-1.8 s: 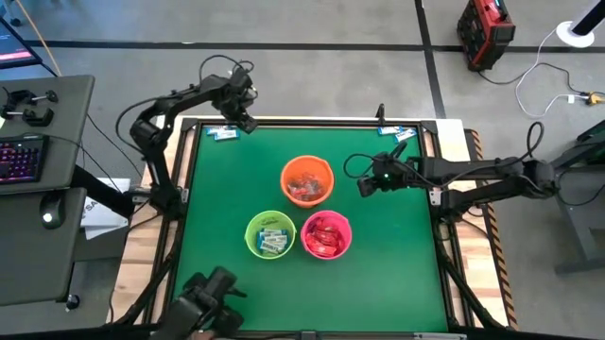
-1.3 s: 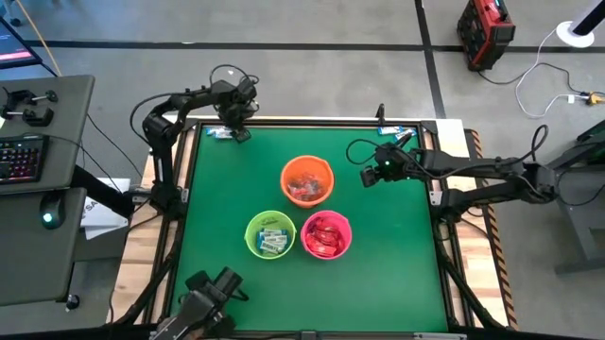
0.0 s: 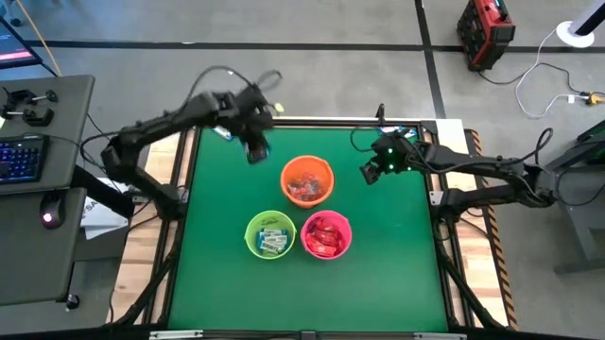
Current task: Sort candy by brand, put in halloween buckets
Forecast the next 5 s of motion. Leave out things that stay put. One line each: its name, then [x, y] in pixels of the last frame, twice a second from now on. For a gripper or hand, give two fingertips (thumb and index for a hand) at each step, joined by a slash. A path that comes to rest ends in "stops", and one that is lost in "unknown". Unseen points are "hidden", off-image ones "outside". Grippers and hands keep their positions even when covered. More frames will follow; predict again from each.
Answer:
blue and white candy bar: [253, 149] [271, 223] [276, 237] [276, 235] [276, 235] [276, 235] stops
blue and white candy bar: [390, 130] [390, 130] hidden [390, 130] [390, 130] [390, 130] [391, 129] [361, 149] [330, 169] [300, 189] [279, 226]
robot's left gripper: [267, 145]/[267, 145] [279, 231]/[279, 232] [268, 217]/[269, 225] [260, 168]/[263, 174] [264, 160]/[267, 166] [268, 152]/[271, 158] [268, 151]/[272, 157] [268, 151]/[272, 156] [268, 143]/[272, 149] [269, 114]/[274, 120] [279, 130]/[283, 136]
robot's right gripper: [360, 168]/[370, 160] [360, 169]/[366, 159] [358, 163]/[366, 155] [376, 128]/[390, 128] [373, 129]/[387, 125] [382, 138]/[395, 132] [380, 134]/[393, 129] [388, 131]/[388, 131] [358, 128]/[358, 128] [307, 190]/[307, 190] [283, 235]/[283, 235]

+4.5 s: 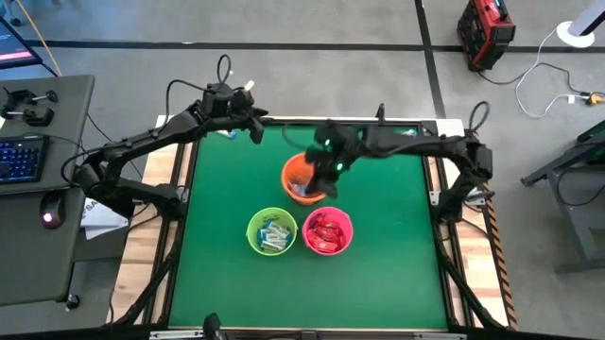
blue and white candy bar: [300, 189] [279, 226] [274, 233] [271, 238] stops
hand on the left: outside outside outside outside outside [200, 312]/[192, 295] [203, 308]/[195, 290] [204, 306]/[196, 288] [205, 305]/[199, 288] [209, 309]/[204, 294] [214, 318]/[207, 304]
robot's left gripper: [269, 114]/[274, 120] [279, 130]/[283, 136] [262, 121]/[266, 126] [254, 129]/[261, 133] [238, 122]/[244, 127] [232, 121]/[236, 128] [230, 128]/[230, 136] [231, 128]/[230, 136] [228, 132]/[227, 139] [229, 136]/[229, 138] [234, 134]/[234, 134]
robot's right gripper: [307, 190]/[307, 190] [283, 235]/[283, 235] [277, 236]/[279, 226] [297, 180]/[301, 166] [337, 150]/[345, 138] [353, 173]/[363, 165] [348, 179]/[357, 171] stops

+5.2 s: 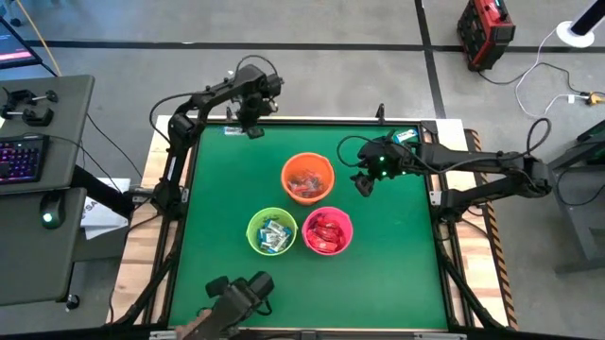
blue and white candy bar: [235, 130] [254, 151] [266, 200] [275, 239] stops
blue and white candy bar: [406, 135] hidden hidden hidden hidden [406, 135] [406, 135] [406, 135] [404, 136] [402, 129] [367, 116]
robot's left gripper: [241, 130]/[241, 130] [261, 145]/[261, 145] [276, 212]/[276, 212] [276, 225]/[276, 231] [265, 213]/[267, 224] [256, 150]/[264, 154] [253, 112]/[260, 112] [255, 109]/[262, 109] [261, 116]/[266, 117] [255, 110]/[260, 111] [260, 115]/[263, 117]
robot's right gripper: [350, 177]/[357, 166] [371, 161]/[379, 151] [370, 163]/[378, 153] [366, 171]/[374, 163] [379, 161]/[392, 160] [388, 131]/[400, 136] [392, 128]/[403, 136] [398, 128]/[406, 136] [397, 136]/[405, 142] [403, 141]/[404, 142] [372, 112]/[372, 112]

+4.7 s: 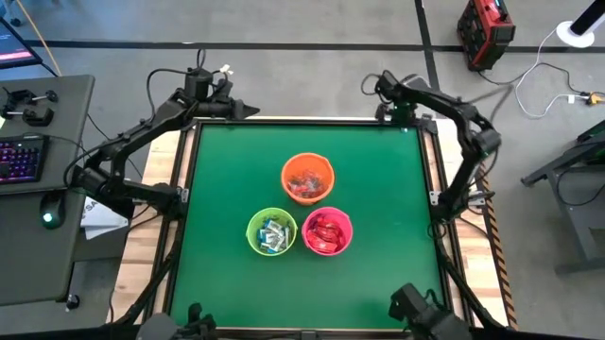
blue and white candy bar: [402, 124] [344, 111] [307, 182] [286, 218] [273, 232] [271, 238] stops
robot's left gripper: [255, 110]/[260, 111] [268, 124]/[271, 125] [286, 146]/[287, 150] [259, 138]/[258, 146] [246, 159]/[242, 169] [250, 177]/[245, 188] [235, 178]/[235, 178] [238, 182]/[237, 183] [238, 182]/[237, 183] [238, 182]/[238, 183] [231, 182]/[231, 182]
robot's right gripper: [402, 129]/[403, 129] [342, 125]/[342, 125] [316, 196]/[316, 196] [288, 227]/[288, 227] [273, 238]/[275, 233] [300, 224]/[302, 213] [354, 199]/[354, 199] [373, 212]/[373, 212] [376, 204]/[376, 204] [376, 209]/[376, 209] [376, 209]/[376, 209]

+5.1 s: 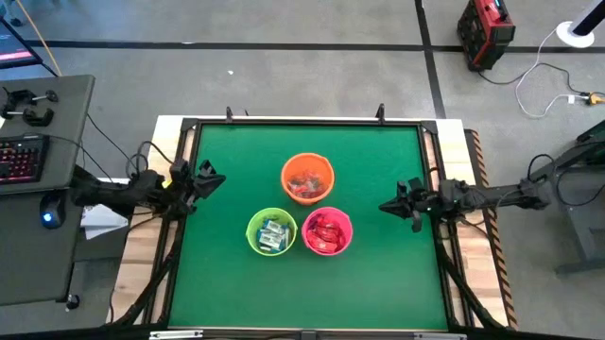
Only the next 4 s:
hand on the left: outside outside outside outside outside outside [33, 249]/[58, 242] [33, 237]/[54, 225] [33, 217]/[47, 197]
robot's left gripper: [227, 179]/[227, 180] [225, 174]/[224, 175] [225, 174]/[224, 175] [236, 184]/[236, 185] stops

